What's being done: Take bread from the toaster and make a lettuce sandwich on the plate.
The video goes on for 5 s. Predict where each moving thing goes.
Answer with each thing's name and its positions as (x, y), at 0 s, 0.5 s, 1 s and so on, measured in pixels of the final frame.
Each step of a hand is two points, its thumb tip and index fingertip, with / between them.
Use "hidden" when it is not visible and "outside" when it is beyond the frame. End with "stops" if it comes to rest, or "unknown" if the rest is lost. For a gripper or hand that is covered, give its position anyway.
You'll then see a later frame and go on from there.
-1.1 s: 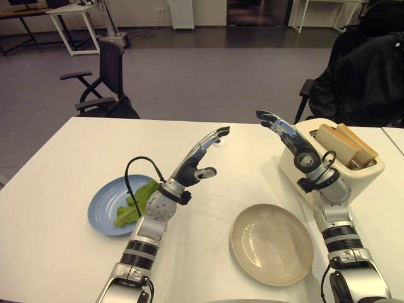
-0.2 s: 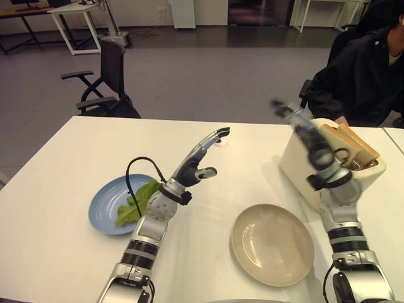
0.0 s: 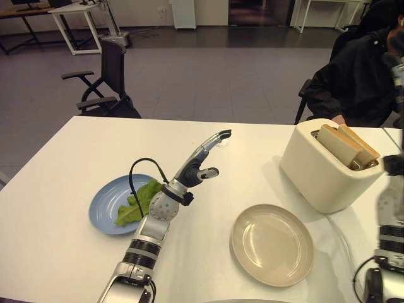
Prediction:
white bread slice: (356, 147) (357, 147) (363, 141) (374, 127) (357, 150) (301, 222) (273, 240) stops
green lettuce leaf: (140, 204) (140, 204) (140, 204) (140, 204) (140, 204) (140, 203) (141, 202) (141, 198) (242, 225) (262, 233) (274, 238)
left robot hand: (218, 172)/(231, 134) (225, 171)/(238, 133) (225, 171)/(239, 134) (225, 171)/(238, 135) (209, 172)/(218, 136) (166, 182)/(167, 151) (130, 211)/(133, 194) (125, 200)/(129, 186) (224, 215)/(233, 201) (246, 223)/(259, 198) (259, 228)/(275, 192)
right robot hand: outside (376, 143)/(386, 120) (368, 161)/(376, 146) outside outside (316, 198)/(298, 188) (282, 199)/(251, 192) (282, 192)/(248, 182) (321, 155)/(276, 132) (339, 151)/(320, 127) (353, 150)/(358, 127)

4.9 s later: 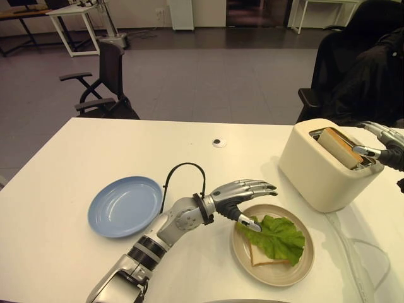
white bread slice: (271, 241) (271, 241) (271, 241) (271, 241) (271, 241) (273, 243) (273, 244) (273, 244) (273, 244) (260, 219) (246, 193)
white bread slice: (340, 150) (342, 150) (349, 124) (337, 158) (312, 214) (292, 230) (275, 237) (274, 234) (272, 233) (258, 208) (244, 182)
green lettuce leaf: (274, 238) (274, 238) (274, 238) (274, 238) (274, 238) (275, 240) (276, 242) (276, 242) (276, 242) (262, 216) (248, 189)
beige plate: (273, 244) (273, 244) (273, 244) (273, 244) (273, 244) (274, 246) (275, 247) (275, 247) (275, 247) (260, 219) (246, 191)
left robot hand: (261, 230)/(277, 194) (250, 218)/(264, 184) (245, 210)/(256, 176) (237, 218)/(258, 164) (239, 254)/(272, 189) (242, 276)/(278, 208) (239, 280)/(275, 211) (230, 242)/(235, 226) (205, 294)/(211, 290) (202, 263)/(215, 245) (199, 233)/(220, 200)
right robot hand: (353, 149)/(360, 125) (348, 155)/(349, 137) (373, 127)/(377, 110) (364, 155)/(352, 142) (328, 205)/(312, 199) (298, 215)/(275, 208) (271, 205)/(250, 203) (326, 228)/(298, 210) (360, 299)/(342, 290) (344, 263)/(315, 243) (329, 228)/(287, 195)

